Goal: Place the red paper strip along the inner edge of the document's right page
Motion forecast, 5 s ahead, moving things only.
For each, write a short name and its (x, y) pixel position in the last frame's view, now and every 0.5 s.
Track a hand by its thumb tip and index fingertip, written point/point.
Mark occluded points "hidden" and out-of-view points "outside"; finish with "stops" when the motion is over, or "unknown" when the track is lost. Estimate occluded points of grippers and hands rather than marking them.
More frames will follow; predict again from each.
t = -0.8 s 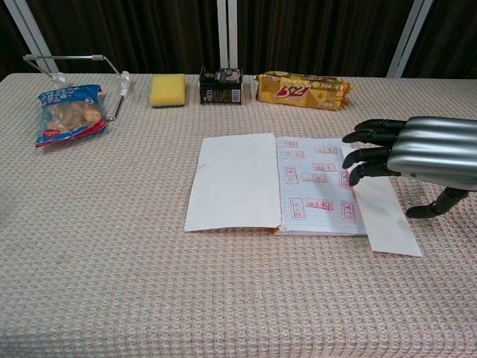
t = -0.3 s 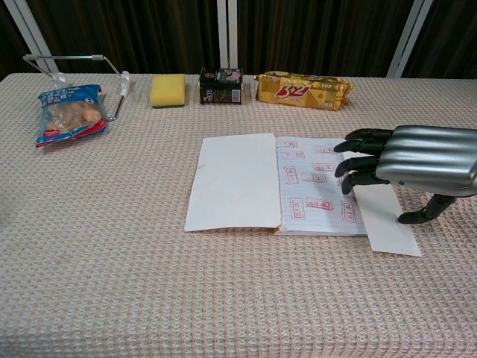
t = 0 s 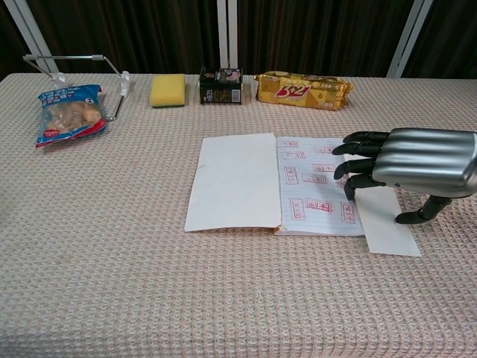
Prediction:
red paper strip with tan ends and white back: (377, 199) (410, 207) (384, 187) (323, 209) (323, 209) (324, 208) (338, 205) (353, 201) stops
silver and black robot hand: (397, 219)/(350, 198) (405, 209)/(395, 196) (419, 192)/(429, 185) (416, 202)/(410, 194) (386, 199)/(329, 197) (366, 200)/(287, 202) (376, 199)/(305, 198) (408, 193)/(328, 181) (419, 195)/(327, 179) (395, 202)/(313, 198) (387, 205)/(315, 200)

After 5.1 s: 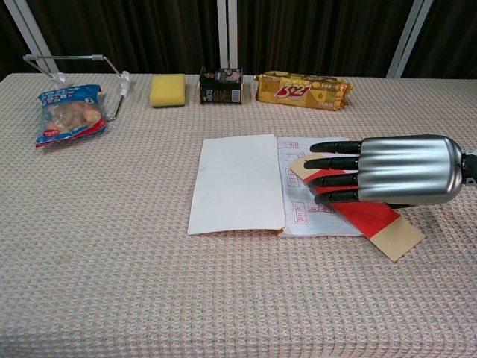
red paper strip with tan ends and white back: (354, 204) (367, 195) (349, 173) (324, 179) (311, 185) (307, 186) (307, 186) (307, 186) (303, 183) stops
silver and black robot hand: (387, 205)/(315, 200) (395, 200)/(336, 189) (372, 180)/(316, 157) (347, 189)/(293, 164) (333, 190)/(274, 163) (339, 194)/(269, 154) (334, 233)/(252, 182) (316, 246)/(230, 196) (309, 241)/(221, 191) (346, 206)/(266, 152) (333, 208)/(255, 161)

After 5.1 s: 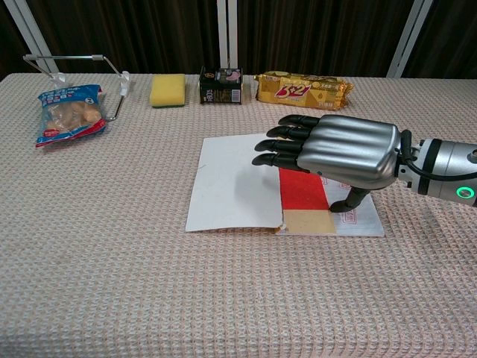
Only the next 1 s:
silver and black robot hand: (330, 209)/(253, 163) (322, 208)/(245, 162) (393, 153)/(339, 78)

